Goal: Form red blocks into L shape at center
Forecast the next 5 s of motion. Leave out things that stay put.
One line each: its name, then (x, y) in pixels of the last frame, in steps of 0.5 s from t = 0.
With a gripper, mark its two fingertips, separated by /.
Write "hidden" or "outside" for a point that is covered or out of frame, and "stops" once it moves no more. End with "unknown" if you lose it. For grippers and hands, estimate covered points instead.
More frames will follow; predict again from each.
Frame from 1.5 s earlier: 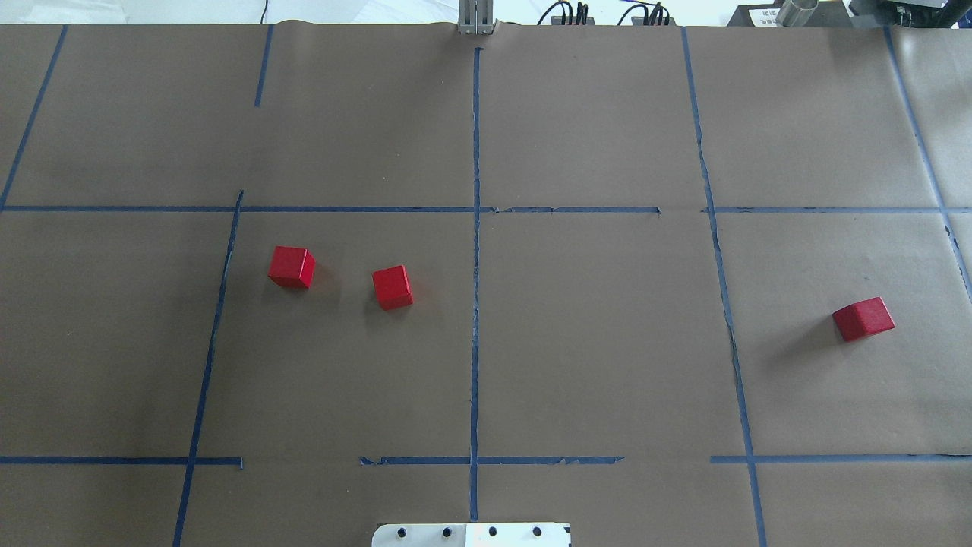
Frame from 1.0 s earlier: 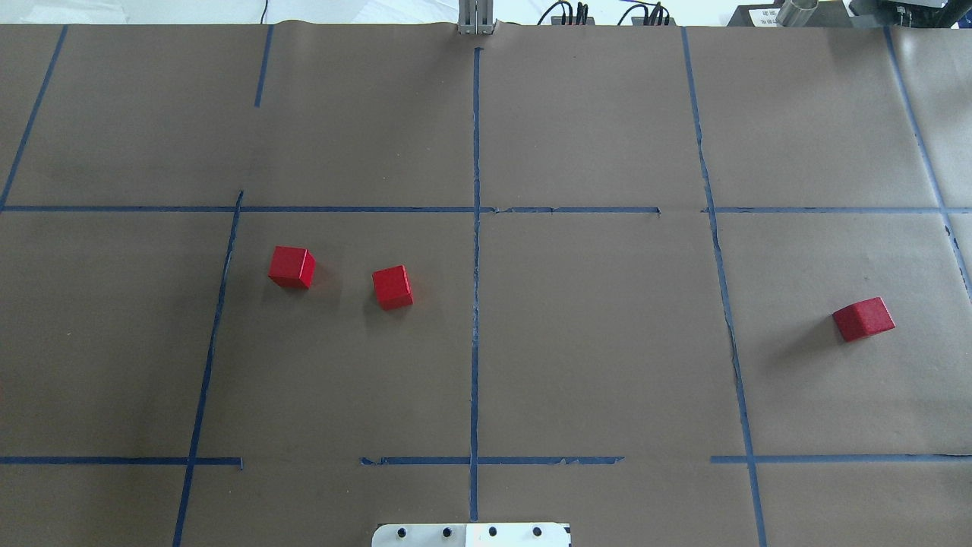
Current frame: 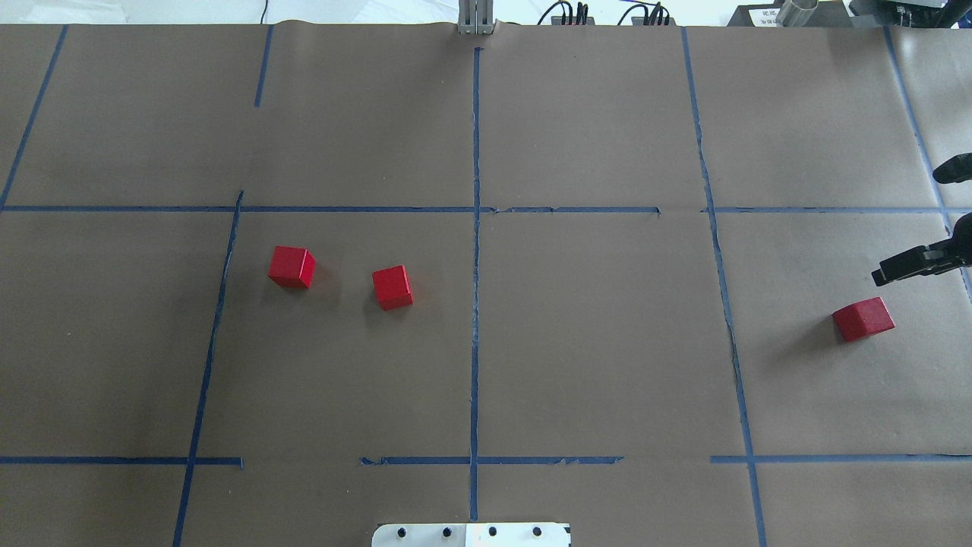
red block: (863, 319) (863, 319) (863, 319) (843, 310) (776, 283) (654, 280) (506, 289) (477, 301) (472, 308) stops
robot's right gripper: (871, 284)/(923, 273) (840, 309)/(889, 296) (834, 330)/(882, 316) (835, 335)/(863, 326) (777, 302)/(806, 295) (608, 285)/(641, 283) (486, 297)/(519, 298) (449, 312)/(481, 314) (454, 319)/(486, 320) (450, 322)/(492, 324) (436, 300)/(493, 304)

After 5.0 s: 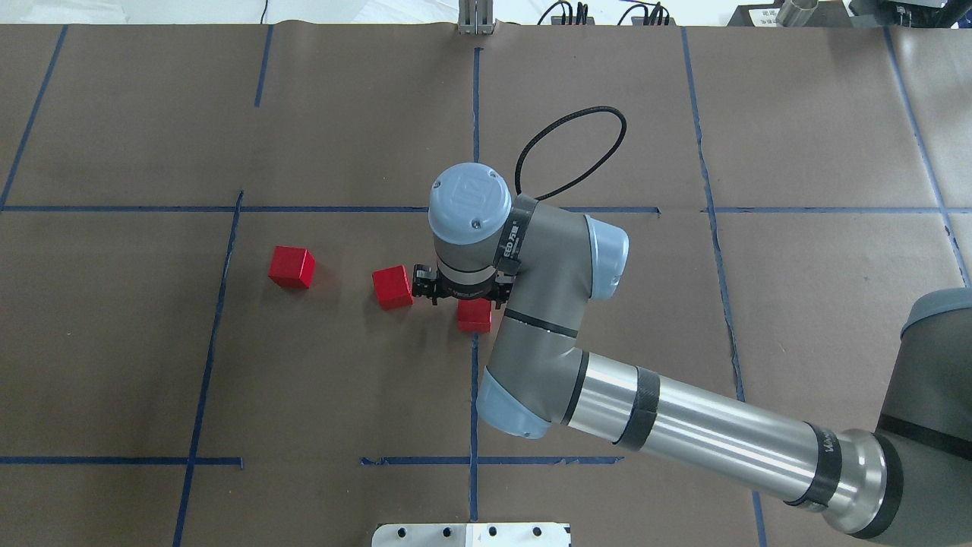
robot's left gripper: outside outside outside outside (28, 179)/(78, 193) (201, 218)/(256, 221) (305, 282)/(364, 274) (339, 294)/(398, 279) (358, 294)/(414, 280) (363, 296)/(417, 283) (374, 298)/(413, 290)
robot's right gripper: (436, 300)/(493, 304) (486, 210)/(547, 215) (647, 144)/(707, 140) (829, 138)/(885, 122) outside outside outside stops

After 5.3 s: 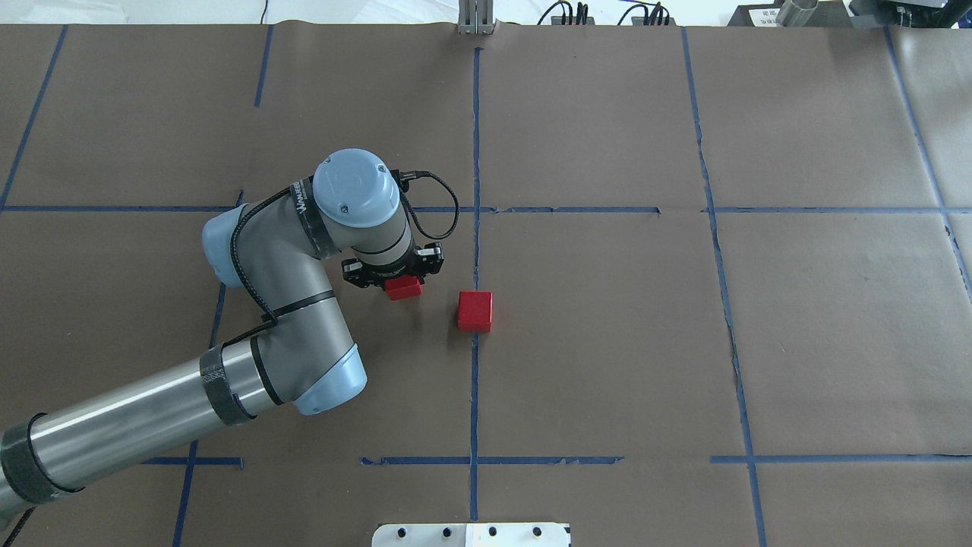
red block: (401, 280) (437, 255) (468, 251) (471, 262) (473, 270) stops
robot's left gripper: (388, 288)/(420, 282) (424, 263)/(456, 260) (454, 257)/(486, 256) (457, 271)/(489, 271) (460, 277)/(492, 277) stops

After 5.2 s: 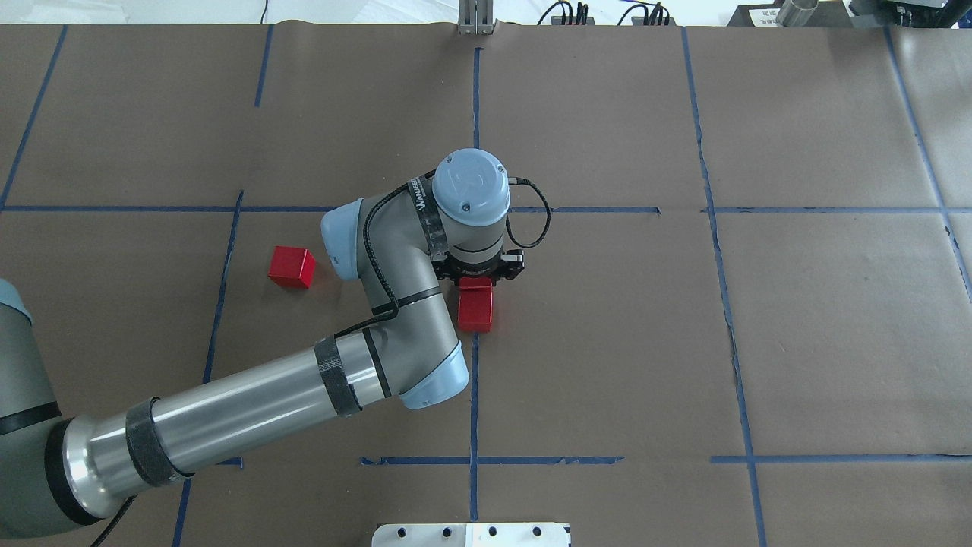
red block: (292, 267) (292, 267) (292, 267) (292, 267) hidden (292, 267) (292, 267) (292, 267) (293, 266) (304, 260) (333, 245)
robot's left gripper: (461, 283)/(493, 283) (461, 284)/(494, 285) (455, 282)/(500, 282) (437, 244)/(494, 242) (335, 215)/(393, 218) (249, 221)/(303, 229) (257, 244)/(310, 253) (271, 269)/(323, 276) (278, 274)/(326, 280) (286, 259)/(318, 260) (312, 235)/(344, 224)

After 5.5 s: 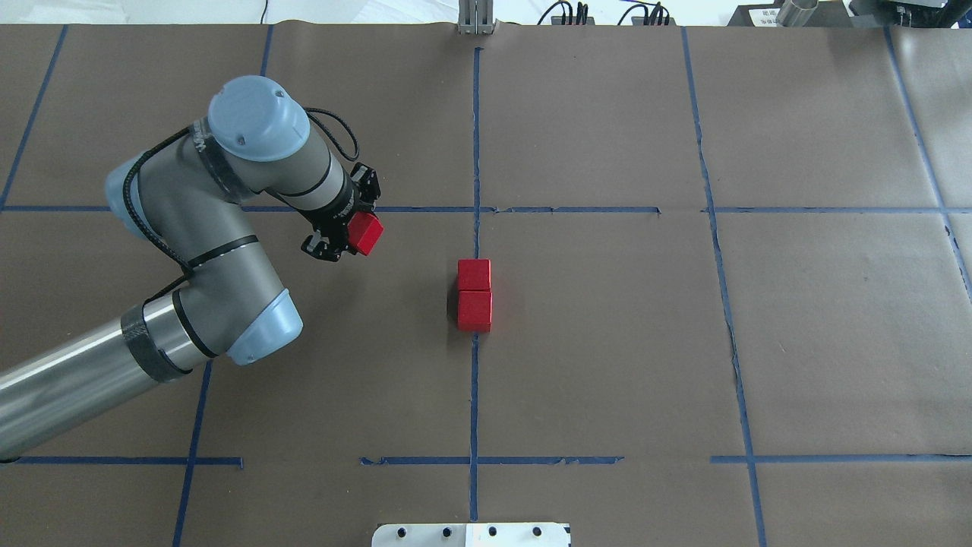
red block: (361, 231) (400, 263) (431, 274) (440, 278) stops
robot's left gripper: (352, 251)/(371, 223) (398, 285)/(405, 253) (433, 297)/(436, 265) (440, 304)/(443, 272) (443, 303)/(445, 272) (444, 302)/(447, 271) (444, 301)/(447, 270) (440, 306)/(448, 265) (432, 311)/(447, 258) (368, 315)/(404, 262) (258, 298)/(321, 271)

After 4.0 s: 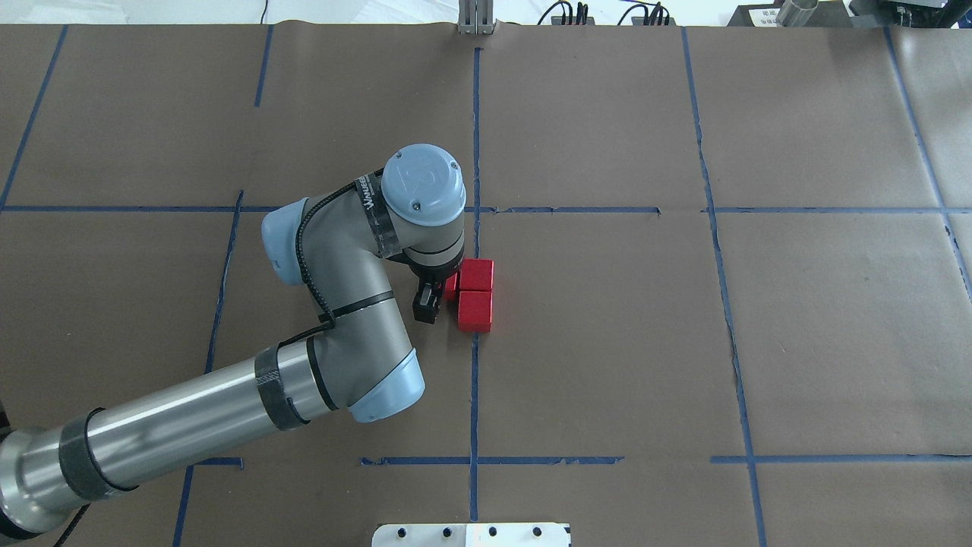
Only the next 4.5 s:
robot's left gripper: (432, 311)/(447, 258) (368, 315)/(404, 262) (258, 298)/(321, 271) (133, 237)/(202, 241) outside/(12, 212) outside outside outside stops

